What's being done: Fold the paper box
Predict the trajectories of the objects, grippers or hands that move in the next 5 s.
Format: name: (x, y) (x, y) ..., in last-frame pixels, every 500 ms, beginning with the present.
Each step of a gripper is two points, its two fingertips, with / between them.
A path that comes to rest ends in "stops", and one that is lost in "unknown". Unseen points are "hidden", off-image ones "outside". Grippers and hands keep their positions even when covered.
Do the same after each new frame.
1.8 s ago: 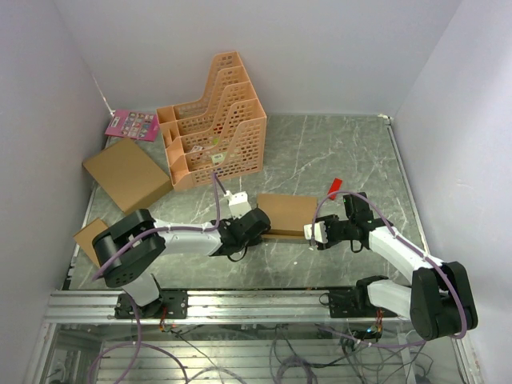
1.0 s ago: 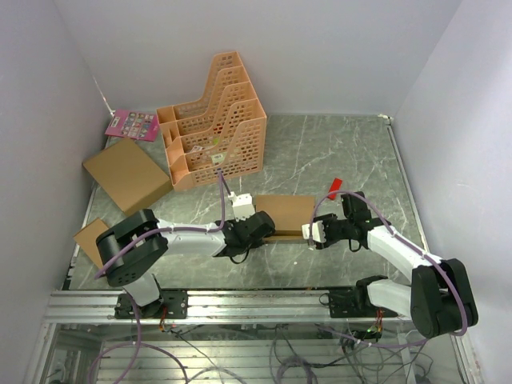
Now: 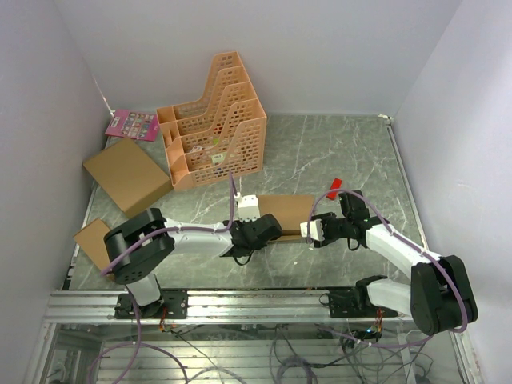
robot's left gripper: (255, 238)/(258, 237) (255, 238)/(258, 237) (255, 237)/(258, 237) (252, 237)/(257, 237) (250, 236)/(260, 236) (245, 243)/(258, 247) (244, 235)/(256, 241) (245, 229)/(253, 233) (245, 225)/(249, 226) (254, 241)/(254, 241) (258, 214)/(258, 214)

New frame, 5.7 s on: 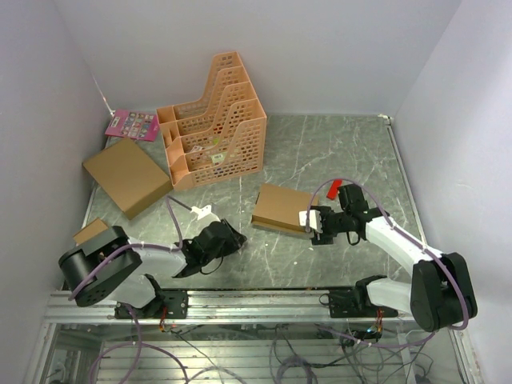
small brown cardboard box: (285, 209) (285, 209) (284, 210) (268, 215) (265, 221) stops
robot's left gripper: (241, 239)/(245, 237) (252, 234)/(252, 234) (258, 228)/(258, 228) (255, 220)/(255, 220) (241, 237)/(242, 237) (218, 230)/(220, 229) (226, 212)/(227, 212) (228, 212)/(229, 212) (233, 209)/(234, 209) (231, 211)/(233, 210) (223, 230)/(224, 230)
robot's right gripper: (310, 238)/(308, 219) (298, 190)/(298, 189) (283, 189)/(283, 188) (276, 205)/(276, 205) (286, 197)/(287, 194) (282, 186)/(286, 183) (272, 196)/(275, 193) (270, 197)/(273, 194) (269, 197)/(272, 195) (273, 198)/(278, 194) (286, 200)/(290, 194)

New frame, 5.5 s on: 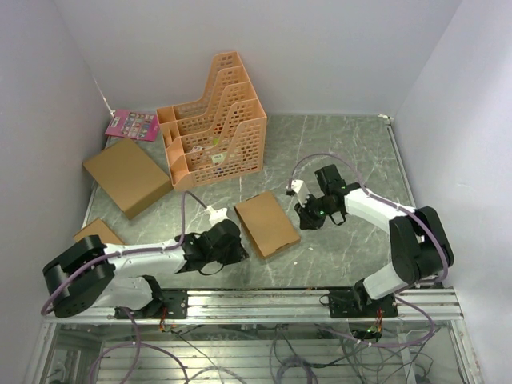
robot's left gripper: (247, 254)/(247, 254) (256, 260)/(256, 260) (259, 257)/(259, 257) (253, 253)/(253, 253) (253, 243)/(255, 242) (230, 233)/(234, 232) (208, 219)/(225, 216) (215, 217)/(224, 214) (230, 203)/(230, 203) (239, 196)/(239, 196) (234, 194)/(238, 194)
robot's right gripper: (300, 228)/(301, 226) (298, 236)/(299, 234) (296, 237)/(296, 236) (294, 238)/(295, 237) (298, 231)/(299, 229) (296, 210)/(298, 207) (287, 186)/(290, 180) (291, 194)/(292, 194) (284, 194)/(284, 193) (277, 199)/(278, 199) (286, 191)/(288, 190)

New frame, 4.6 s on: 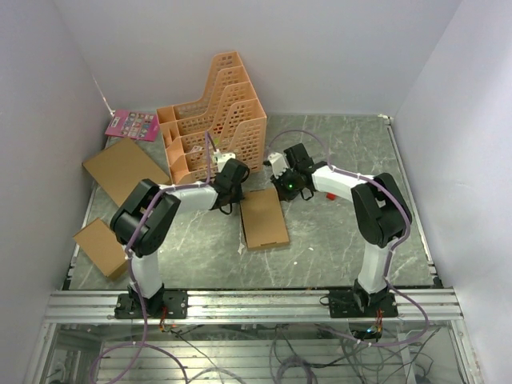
small brown cardboard box: (264, 219) (270, 221) (270, 222) (273, 220) (274, 219) (274, 219) (274, 218) (276, 217) (279, 215) (280, 214) (284, 211)
robot's left gripper: (239, 197)/(239, 197) (233, 197)/(235, 197) (244, 225)/(244, 225) (249, 221)/(249, 221) (237, 224)/(246, 223) (243, 229)/(254, 226) (244, 233)/(258, 229) (253, 232)/(266, 227) (258, 230)/(270, 225) (264, 229)/(274, 224) (269, 223)/(273, 221)
robot's right gripper: (278, 199)/(279, 199) (287, 189)/(289, 187) (286, 207)/(287, 206) (289, 206)/(291, 203) (300, 188)/(307, 179) (292, 210)/(298, 208) (289, 214)/(292, 213) (293, 213)/(295, 214) (296, 213)/(298, 214) stops

